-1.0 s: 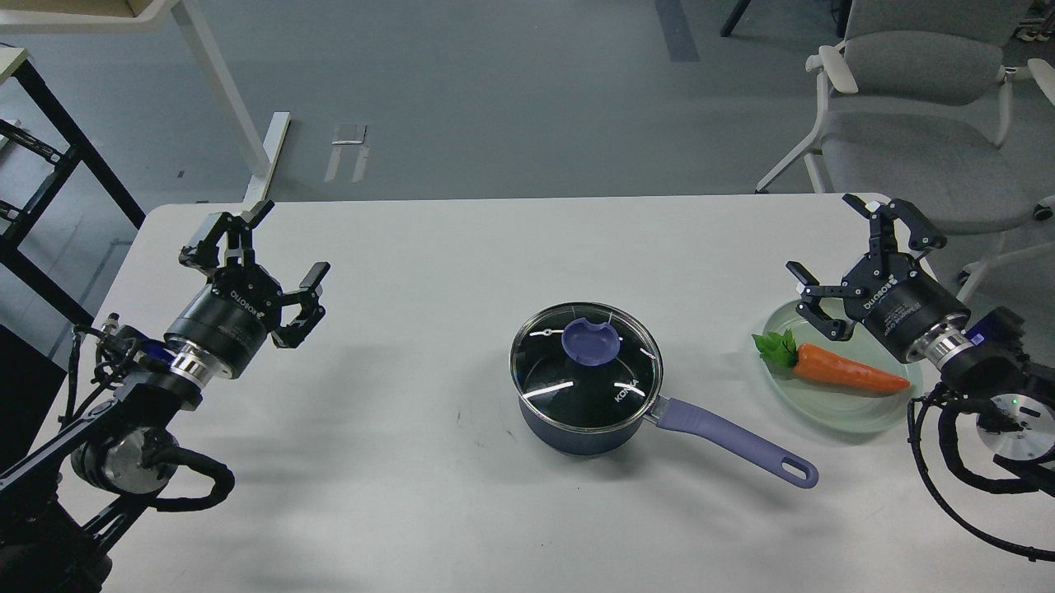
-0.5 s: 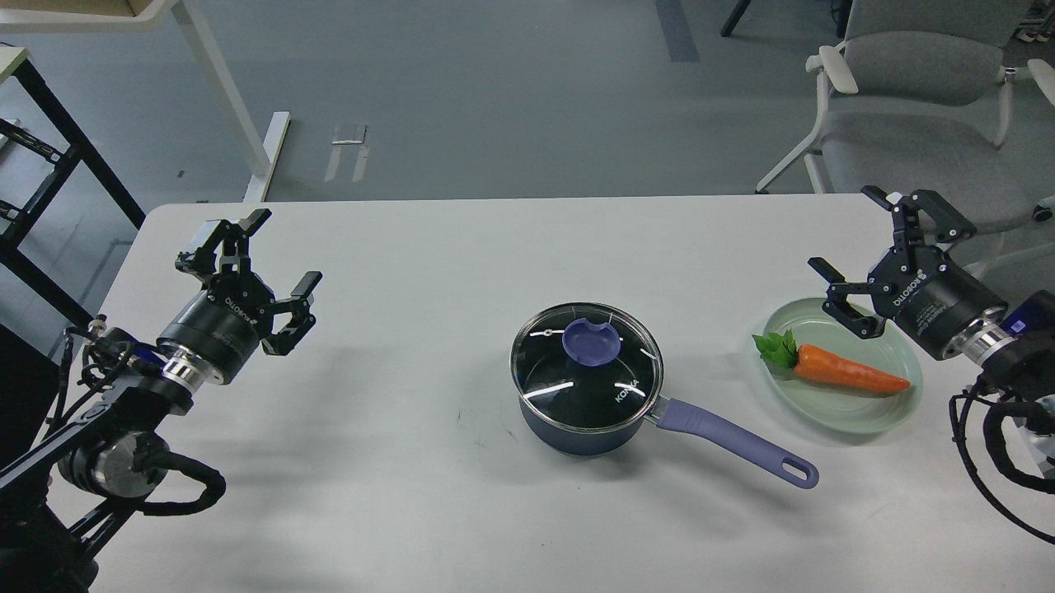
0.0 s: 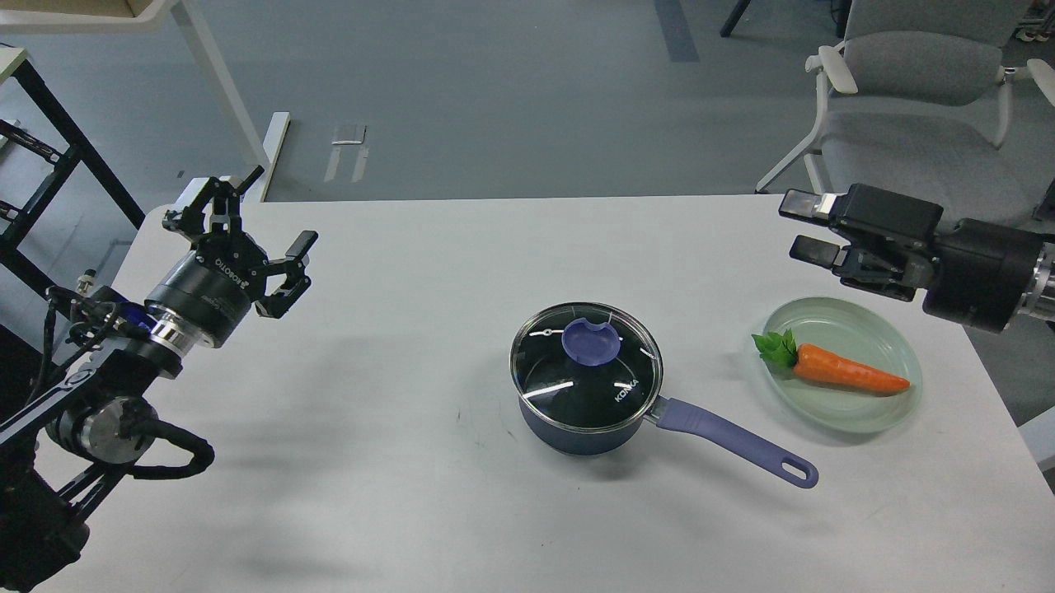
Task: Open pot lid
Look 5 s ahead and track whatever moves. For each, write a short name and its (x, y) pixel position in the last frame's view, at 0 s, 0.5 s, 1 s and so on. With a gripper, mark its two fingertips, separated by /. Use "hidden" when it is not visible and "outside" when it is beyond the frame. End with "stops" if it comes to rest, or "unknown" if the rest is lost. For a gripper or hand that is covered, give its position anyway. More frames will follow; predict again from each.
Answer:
glass lid with purple knob: (587, 366) (587, 366) (587, 366) (587, 366) (587, 366) (588, 366) (590, 367) (591, 367) (592, 368) (593, 370) (561, 367)
robot's left gripper: (259, 169)/(310, 229) (249, 162)/(300, 223) (251, 161)/(302, 223) (255, 158)/(306, 219) (258, 158)/(309, 220) (287, 148)/(330, 212) (520, 241)/(490, 231) (598, 358)/(573, 291) (607, 385)/(585, 319) (617, 376)/(604, 338) (626, 351)/(619, 330)
robot's right gripper: (776, 214)/(790, 248) (740, 432)/(772, 384) (723, 463)/(749, 406) (722, 487)/(742, 435) (724, 469)/(734, 442) (726, 459)/(732, 440) (729, 457)/(736, 438) stops

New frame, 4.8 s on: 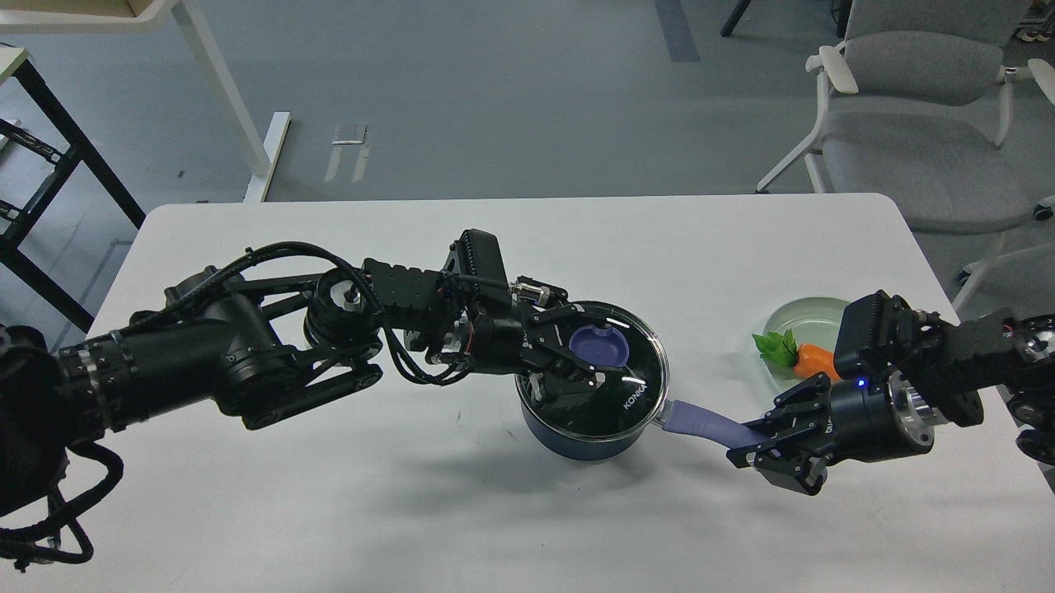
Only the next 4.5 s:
glass lid with purple knob: (593, 369) (497, 364) (400, 359) (326, 365) (314, 387) (311, 399) stops
robot's left gripper: (619, 364)/(613, 346) (595, 305)/(588, 283) (399, 302)/(388, 284) (337, 353)/(324, 337) (327, 379)/(311, 357) (327, 402)/(293, 355) (349, 284)/(307, 268) (254, 90)/(274, 156) (274, 118)/(308, 188) (282, 147)/(322, 213)
robot's right gripper: (732, 457)/(739, 438) (735, 455)/(743, 436) (740, 453)/(748, 434) (742, 453)/(750, 433) (742, 456)/(751, 436) (742, 455)/(750, 435) (742, 455)/(751, 435) (745, 468)/(770, 412) (727, 315)/(762, 304) (871, 97)/(841, 176)

